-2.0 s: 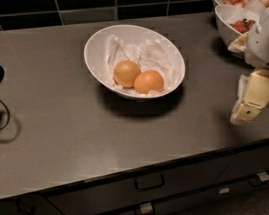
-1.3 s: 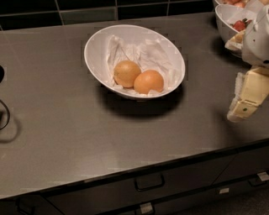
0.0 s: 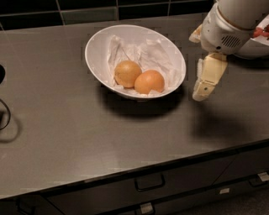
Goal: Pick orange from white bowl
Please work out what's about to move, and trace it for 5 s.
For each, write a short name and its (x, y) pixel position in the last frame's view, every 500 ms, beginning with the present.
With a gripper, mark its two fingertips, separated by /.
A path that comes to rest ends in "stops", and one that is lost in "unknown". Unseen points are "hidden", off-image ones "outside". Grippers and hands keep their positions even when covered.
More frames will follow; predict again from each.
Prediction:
robot gripper: (198, 98)/(191, 39) (185, 94)/(179, 40) (172, 91)/(167, 39) (164, 90)/(161, 43) (160, 85)/(157, 51) (158, 82)/(155, 56) (155, 82)/(153, 56) (154, 85)/(151, 59) (151, 91)/(148, 65) (150, 90)/(146, 65) (148, 86)/(144, 62)

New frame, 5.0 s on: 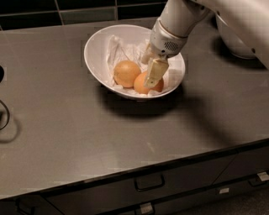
robot gripper: (148, 86)/(144, 62) (149, 89)/(146, 65) (148, 93)/(145, 68) (148, 94)/(144, 70) (148, 94)/(144, 70) (147, 95)/(143, 71) (146, 95)/(143, 71) (146, 95)/(143, 72) (145, 94)/(143, 73) (147, 94)/(145, 71) (147, 91)/(145, 66)

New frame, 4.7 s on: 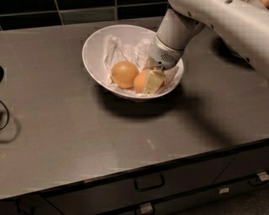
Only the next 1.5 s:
orange: (149, 82) (150, 77) (151, 72) (152, 69)
robot gripper: (147, 93)/(145, 70) (147, 90)/(145, 65) (148, 87)/(145, 59) (148, 85)/(145, 55)

